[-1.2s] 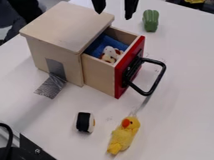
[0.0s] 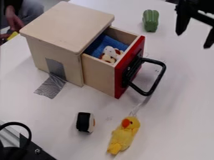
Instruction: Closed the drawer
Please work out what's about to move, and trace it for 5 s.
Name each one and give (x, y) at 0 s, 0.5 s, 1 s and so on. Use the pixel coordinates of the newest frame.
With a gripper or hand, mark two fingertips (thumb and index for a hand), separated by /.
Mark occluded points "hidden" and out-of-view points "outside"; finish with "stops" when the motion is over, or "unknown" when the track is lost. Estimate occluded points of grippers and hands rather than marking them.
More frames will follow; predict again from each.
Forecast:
wooden drawer with red front and black handle: (110, 59) (110, 59) (110, 59) (109, 59) (105, 58) (103, 58) (102, 57) (98, 56) (90, 53) (83, 51) (78, 49)
white and brown plush toy: (111, 56) (111, 56) (111, 56) (110, 56) (106, 55) (105, 55) (103, 54) hidden hidden hidden hidden
black robot gripper: (179, 35)/(206, 48) (168, 56)/(194, 71) (163, 66)/(187, 82) (162, 76)/(184, 92) (155, 80)/(177, 96) (149, 82)/(171, 98) (142, 84)/(164, 99) (135, 84)/(153, 97) (126, 84)/(139, 92) (118, 84)/(126, 88) (108, 81)/(119, 86)
human hand on the right: (14, 31)/(24, 27) (9, 36)/(22, 29) (12, 34)/(23, 28) (17, 31)/(25, 27) (17, 30)/(24, 26) (19, 29)/(26, 26) (21, 28)/(28, 25) (21, 28)/(28, 25) (19, 31)/(27, 25) (17, 33)/(26, 25) (17, 34)/(26, 26)

